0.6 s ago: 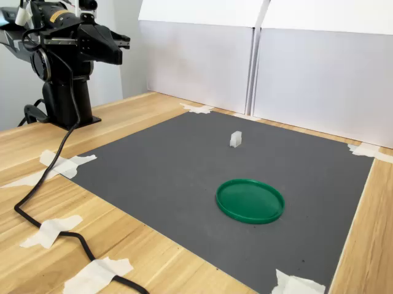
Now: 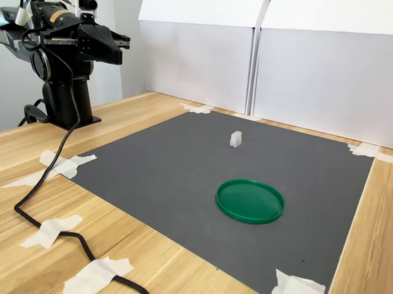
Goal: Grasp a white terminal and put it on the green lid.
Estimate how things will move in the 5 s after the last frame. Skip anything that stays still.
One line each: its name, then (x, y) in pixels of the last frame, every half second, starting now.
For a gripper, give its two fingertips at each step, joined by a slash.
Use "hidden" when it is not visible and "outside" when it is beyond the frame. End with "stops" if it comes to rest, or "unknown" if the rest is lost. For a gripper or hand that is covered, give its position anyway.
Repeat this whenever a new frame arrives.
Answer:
gripper: (119, 60)/(119, 60) (119, 60)/(119, 60) (119, 61)/(119, 61) (124, 35)/(124, 35) (133, 49)/(133, 49) (159, 66)/(158, 67) (196, 56)/(191, 66) (226, 84)/(227, 96) (230, 116)/(231, 131) (237, 123)/(238, 140) (237, 126)/(237, 143)

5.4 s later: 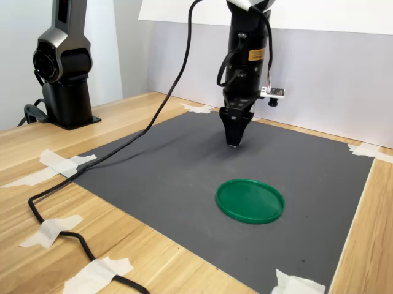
white terminal block: (236, 139) (236, 139) hidden hidden hidden (238, 170) (246, 187) (247, 191) stops
gripper: (238, 127)/(233, 144) (237, 132)/(232, 149) (238, 134)/(234, 146) (237, 133)/(235, 142) (243, 134)/(237, 145) (242, 168)/(233, 182) (250, 180)/(242, 194) (252, 181)/(244, 197) (254, 178)/(240, 204) (263, 125)/(257, 132) (226, 24)/(226, 24)

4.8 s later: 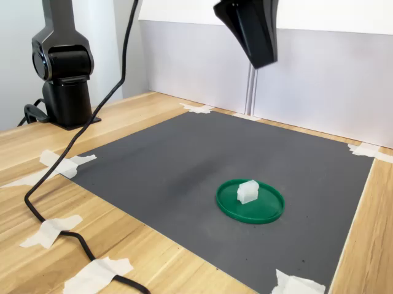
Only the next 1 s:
gripper: (264, 63)/(264, 63) (178, 14)/(178, 14) (134, 29)/(134, 29)

